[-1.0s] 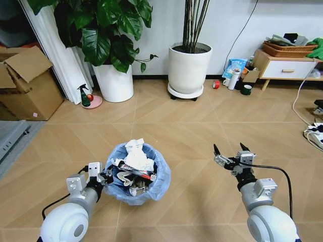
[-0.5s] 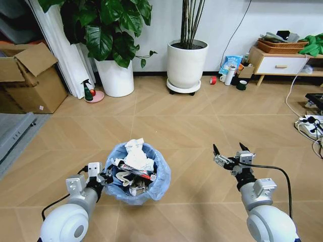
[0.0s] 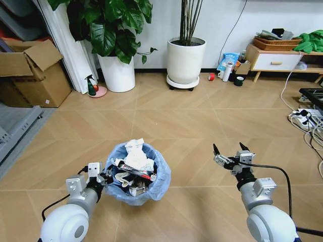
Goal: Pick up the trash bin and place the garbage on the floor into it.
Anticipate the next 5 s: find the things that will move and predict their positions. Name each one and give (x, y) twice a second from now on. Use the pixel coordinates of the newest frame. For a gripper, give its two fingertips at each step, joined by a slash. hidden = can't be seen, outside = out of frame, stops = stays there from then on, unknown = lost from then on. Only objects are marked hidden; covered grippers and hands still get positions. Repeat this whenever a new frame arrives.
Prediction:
trash bin with blue liner: (137, 174) (137, 174) (137, 174) (137, 174) (135, 176) (118, 177) (111, 178) (111, 180) stops
robot's left gripper: (112, 166)/(112, 166) (112, 166)/(112, 166) (112, 166)/(112, 166) (112, 166)/(112, 166) (111, 168)/(111, 168) (94, 177)/(94, 177) (89, 179)/(89, 179) (88, 182)/(88, 182) (84, 182)/(92, 178) (80, 183)/(98, 175) (76, 162)/(98, 156)
robot's right gripper: (238, 143)/(216, 145) (238, 143)/(216, 144) (238, 142)/(215, 144) (238, 143)/(215, 144) (237, 143)/(215, 145) (239, 143)/(216, 145) (241, 143)/(218, 145) (238, 142)/(216, 144) (239, 143)/(217, 144) (242, 141)/(220, 142) (251, 140)/(227, 140)

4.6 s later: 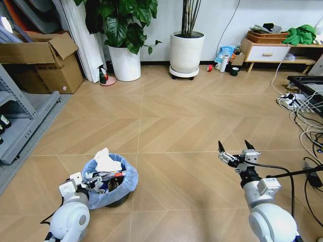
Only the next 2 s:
robot's left gripper: (77, 184)/(97, 175) (75, 155)/(99, 151) (75, 150)/(102, 149) (97, 154)/(120, 155) (96, 155)/(120, 155)
robot's right gripper: (243, 141)/(221, 142) (254, 140)/(230, 140) (265, 143)/(239, 143) (258, 145)/(232, 145) (260, 148)/(233, 148)

